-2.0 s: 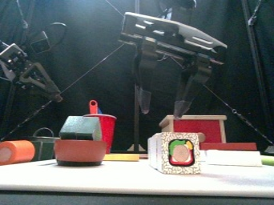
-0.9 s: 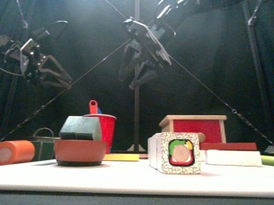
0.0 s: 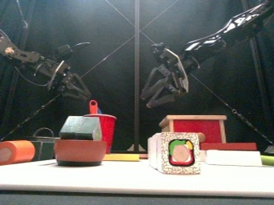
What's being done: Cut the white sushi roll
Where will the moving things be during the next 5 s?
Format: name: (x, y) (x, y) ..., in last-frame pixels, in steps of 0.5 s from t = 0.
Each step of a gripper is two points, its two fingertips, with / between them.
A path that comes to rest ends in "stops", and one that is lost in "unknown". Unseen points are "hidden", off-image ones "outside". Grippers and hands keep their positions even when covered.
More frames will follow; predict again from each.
red plastic knife: (95, 127) (96, 128) (95, 128) (95, 128) (95, 126) (95, 123) (94, 106) (94, 85) (104, 82) (114, 79) (120, 79)
left gripper: (90, 95)/(86, 100) (99, 104)/(95, 107) (97, 92)/(93, 97) (97, 101)/(93, 103) (96, 101)/(94, 102) (97, 99)/(96, 100) (95, 80)/(94, 81) (91, 55)/(90, 56) (98, 51)/(97, 52) (106, 46)/(105, 48) (111, 46)/(110, 47)
right gripper: (143, 98)/(149, 107) (151, 107)/(157, 115) (152, 108)/(158, 116) (153, 109)/(159, 117) (154, 109)/(160, 118) (154, 110)/(160, 118) (151, 104)/(157, 112) (141, 81)/(145, 89) (130, 65)/(133, 76) (118, 49)/(121, 62) (113, 47)/(117, 61)

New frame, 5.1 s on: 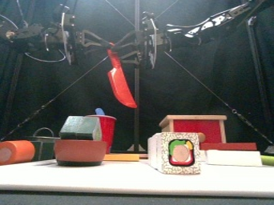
red plastic knife: (120, 80) (121, 80) (125, 80) (130, 80) (133, 80) (134, 82) (131, 81) (127, 74) (133, 92) (129, 99) (125, 105)
left gripper: (111, 46)/(110, 47) (112, 47)/(111, 48) (110, 46)/(110, 48) (109, 45)/(108, 48) (110, 51)/(109, 56) (114, 67)/(112, 74) (119, 74)/(115, 84) (122, 75)/(117, 85) (126, 81)/(119, 88) (129, 88)/(121, 94) (132, 95)/(122, 99)
right gripper: (112, 48)/(116, 61) (111, 54)/(113, 56) (114, 55)/(115, 57) (117, 57)/(118, 59) (122, 61)/(123, 63) (127, 68)/(128, 70) (128, 69)/(128, 71) (126, 61)/(127, 63) (131, 86)/(132, 87) (127, 91)/(128, 93) (123, 96)/(124, 98)

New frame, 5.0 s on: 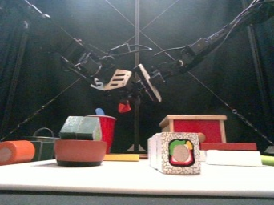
red plastic knife: (125, 105) (123, 104) (121, 103) (120, 102) (122, 97) (131, 90) (137, 84) (138, 82) (140, 79) (139, 81) (136, 86)
left gripper: (132, 95)/(122, 99) (132, 100)/(121, 102) (131, 104)/(119, 104) (130, 103)/(118, 103) (129, 97)/(117, 98) (129, 87)/(118, 90) (130, 80)/(120, 85) (135, 80)/(125, 86) (139, 80)/(130, 87) (138, 83)/(132, 88) (134, 88)/(132, 89)
right gripper: (123, 96)/(124, 98) (123, 96)/(124, 97) (123, 95)/(124, 97) (123, 94)/(123, 95) (124, 88)/(125, 89) (130, 77)/(131, 79) (134, 69)/(135, 70) (134, 64)/(135, 66) (135, 60)/(136, 62) (135, 59)/(136, 61) (136, 62)/(137, 64)

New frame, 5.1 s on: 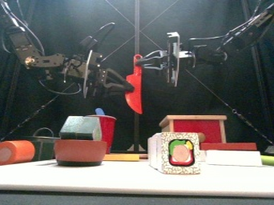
red plastic knife: (135, 87) (131, 90) (130, 88) (131, 83) (130, 80) (128, 71) (127, 62) (125, 57) (123, 55) (122, 52) (121, 54)
left gripper: (134, 89)/(132, 89) (129, 92)/(128, 92) (129, 88)/(127, 89) (129, 81)/(128, 82) (128, 78)/(127, 79) (126, 69)/(126, 71) (124, 61)/(124, 64) (122, 59)/(123, 61) (120, 55)/(122, 62) (118, 52)/(121, 64) (115, 52)/(120, 68)
right gripper: (136, 62)/(137, 64) (144, 65)/(145, 74) (154, 74)/(156, 81) (159, 83)/(161, 88) (155, 74)/(157, 78) (148, 68)/(151, 74) (141, 68)/(145, 75) (138, 67)/(138, 76) (137, 68)/(137, 75) (138, 70)/(138, 75) (139, 73)/(140, 76)

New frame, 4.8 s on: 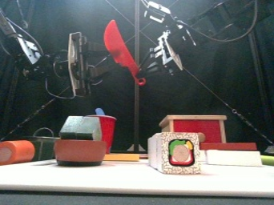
red plastic knife: (121, 50) (120, 60) (127, 55) (136, 56) (140, 65) (141, 67) (140, 66) (140, 71) (141, 75) (141, 80) (142, 83)
left gripper: (117, 50)/(120, 65) (113, 56)/(120, 73) (115, 68)/(116, 80) (105, 64)/(107, 73) (104, 71)/(105, 80) (104, 70)/(105, 78) (105, 70)/(106, 78) (111, 62)/(112, 70) (114, 61)/(115, 69) (121, 67)/(117, 72) (125, 69)/(122, 71)
right gripper: (138, 71)/(139, 74) (141, 77)/(142, 80) (148, 76)/(149, 78) (156, 74)/(158, 76) (158, 79)/(160, 80) (159, 80)/(161, 82) (158, 79)/(160, 81) (158, 82)/(160, 84) (160, 86)/(162, 88) (161, 92)/(163, 93) (163, 96)/(164, 97)

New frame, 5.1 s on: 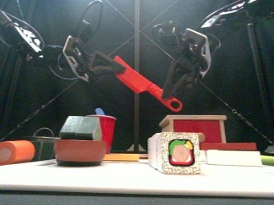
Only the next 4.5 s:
red plastic knife: (143, 83) (140, 81) (138, 70) (128, 80) (128, 80) (128, 77) (129, 68) (129, 64) (131, 64) (133, 63)
left gripper: (125, 69)/(123, 71) (121, 71)/(119, 73) (116, 68)/(114, 69) (111, 73)/(110, 74) (111, 72)/(110, 74) (111, 70)/(110, 72) (111, 62)/(110, 63) (110, 58)/(109, 59) (111, 59)/(109, 60) (111, 60)/(109, 62)
right gripper: (163, 96)/(165, 98) (163, 89)/(166, 91) (162, 68)/(165, 70) (168, 51)/(170, 56) (167, 58)/(169, 65) (164, 65)/(168, 72) (160, 68)/(165, 73) (156, 65)/(161, 70) (159, 65)/(163, 68) (163, 64)/(166, 67)

